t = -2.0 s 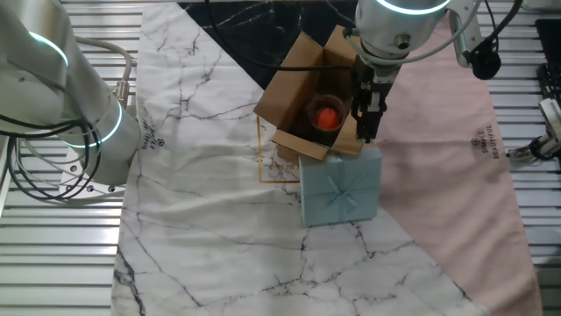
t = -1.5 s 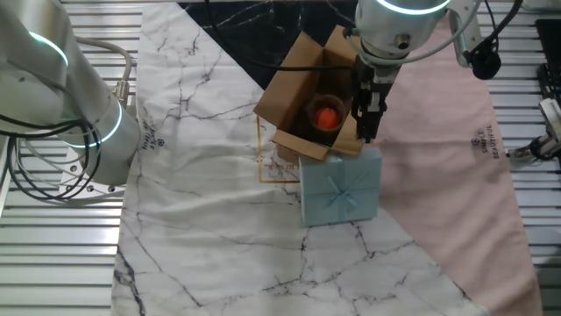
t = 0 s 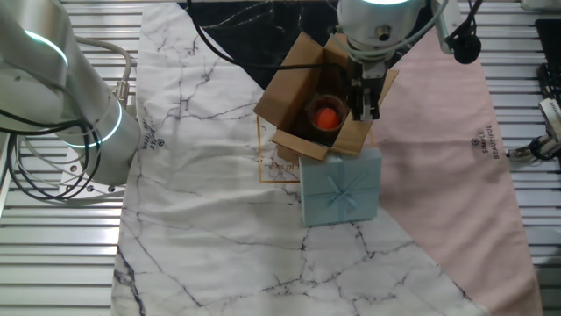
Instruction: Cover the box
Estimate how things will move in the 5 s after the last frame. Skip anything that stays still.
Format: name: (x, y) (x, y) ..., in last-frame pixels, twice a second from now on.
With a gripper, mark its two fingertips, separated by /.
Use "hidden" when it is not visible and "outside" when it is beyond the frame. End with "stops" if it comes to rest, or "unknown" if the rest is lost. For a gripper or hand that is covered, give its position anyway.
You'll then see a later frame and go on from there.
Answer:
gripper: (356, 116)/(356, 116) (358, 116)/(358, 116) (358, 115)/(358, 115) (357, 115)/(357, 115) (356, 116)/(356, 116) (334, 134)/(334, 134) (307, 152)/(307, 152) (305, 158)/(305, 158) (294, 167)/(294, 167) stops

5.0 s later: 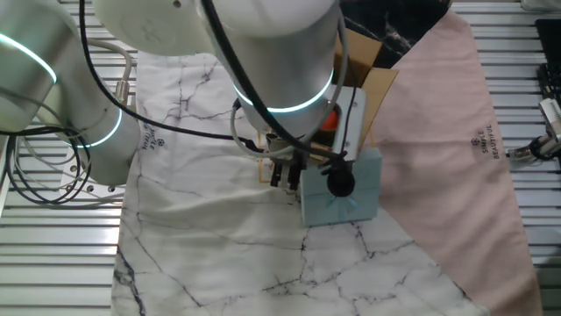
gripper: (294, 169)/(294, 169) (296, 168)/(296, 168) (295, 168)/(295, 168) (298, 167)/(298, 167) (298, 166)/(298, 166) (300, 164)/(300, 164) (301, 162)/(301, 162) (302, 160)/(302, 160) (304, 153)/(304, 153) (304, 150)/(304, 150) (306, 146)/(306, 146)

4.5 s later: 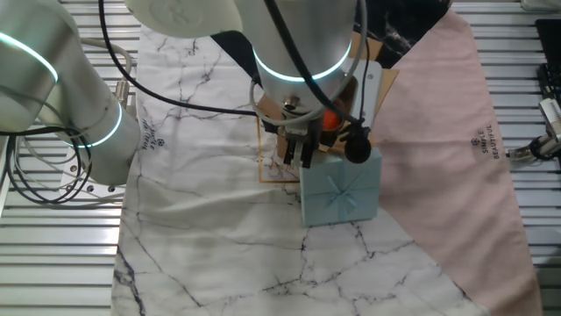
gripper: (304, 150)/(304, 150) (306, 146)/(306, 146) (310, 138)/(310, 138) (311, 131)/(311, 131) (314, 125)/(314, 125) (317, 116)/(317, 116) stops

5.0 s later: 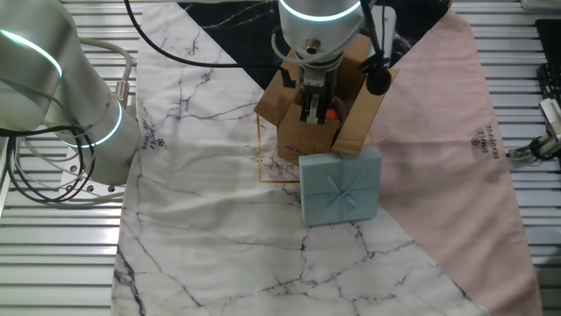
gripper: (317, 115)/(317, 115) (317, 115)/(317, 115) (317, 114)/(317, 114) (323, 114)/(323, 114) (320, 114)/(320, 114) (318, 115)/(318, 115) (317, 119)/(317, 119) (317, 123)/(317, 123) (317, 124)/(317, 124) (317, 127)/(317, 127) (315, 129)/(315, 129)

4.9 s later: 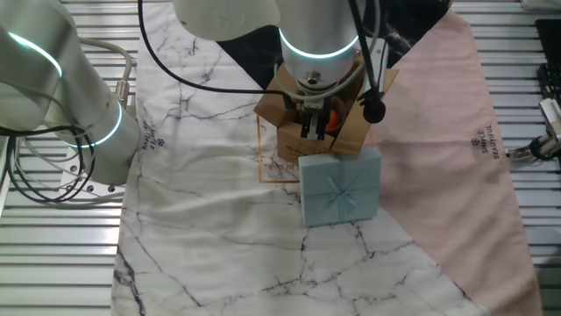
gripper: (315, 129)/(315, 129) (316, 127)/(316, 127) (316, 119)/(316, 119) (321, 108)/(321, 108) (332, 94)/(332, 94) (332, 94)/(332, 94) (356, 76)/(356, 76) (382, 44)/(382, 44) (393, 30)/(393, 30) (396, 27)/(396, 27) (398, 29)/(398, 29)

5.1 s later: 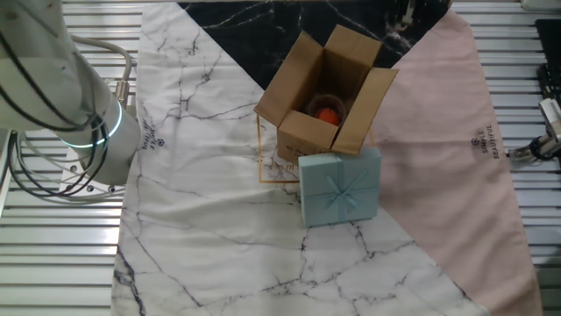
gripper: (398, 29)/(398, 29) (397, 34)/(397, 34) (396, 33)/(396, 33) (396, 34)/(396, 34) (397, 34)/(397, 34) (396, 34)/(396, 34) (394, 33)/(394, 33) (378, 32)/(378, 32) (364, 28)/(364, 28) (359, 29)/(359, 29) (355, 31)/(355, 31)

